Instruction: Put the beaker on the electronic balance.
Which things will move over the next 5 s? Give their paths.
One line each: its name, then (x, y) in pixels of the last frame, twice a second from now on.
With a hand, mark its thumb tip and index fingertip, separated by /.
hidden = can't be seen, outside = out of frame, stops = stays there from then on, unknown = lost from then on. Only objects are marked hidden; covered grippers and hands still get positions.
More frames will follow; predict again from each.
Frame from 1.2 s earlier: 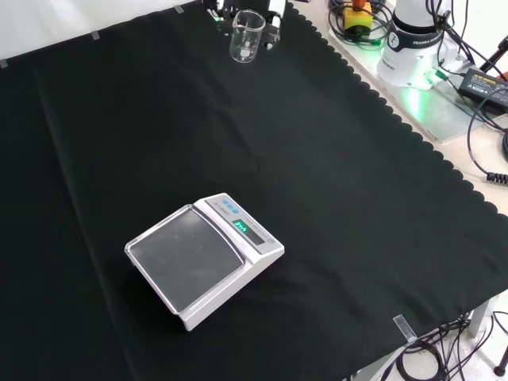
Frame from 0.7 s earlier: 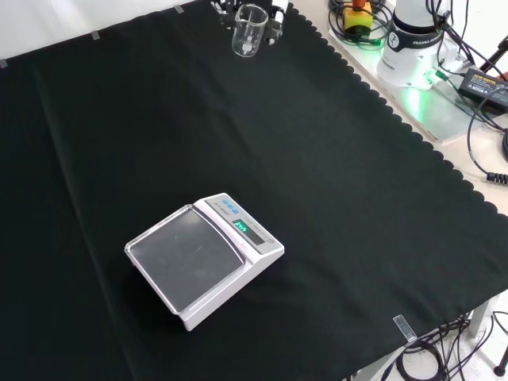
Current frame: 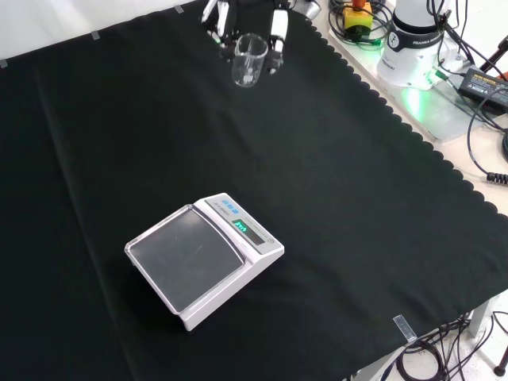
clear glass beaker: (249, 60) (228, 109) (208, 158) (191, 199) (189, 221) (195, 234) (199, 238) (200, 232) (200, 232) (198, 234) (198, 236)
five-fingered robot hand: (271, 64)/(232, 55) (250, 110)/(210, 105) (230, 156)/(188, 156) (212, 195)/(171, 200) (210, 214)/(169, 226) (217, 227)/(176, 240) (220, 231)/(179, 245) (221, 224)/(181, 238) (221, 223)/(179, 238) (220, 223)/(176, 240) (222, 209)/(173, 229)

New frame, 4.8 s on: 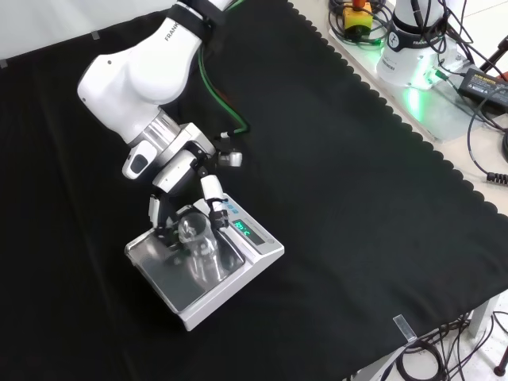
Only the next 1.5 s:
five-fingered robot hand: (220, 223)/(174, 241) (225, 188)/(172, 212) (230, 153)/(169, 182) (234, 125)/(167, 158)

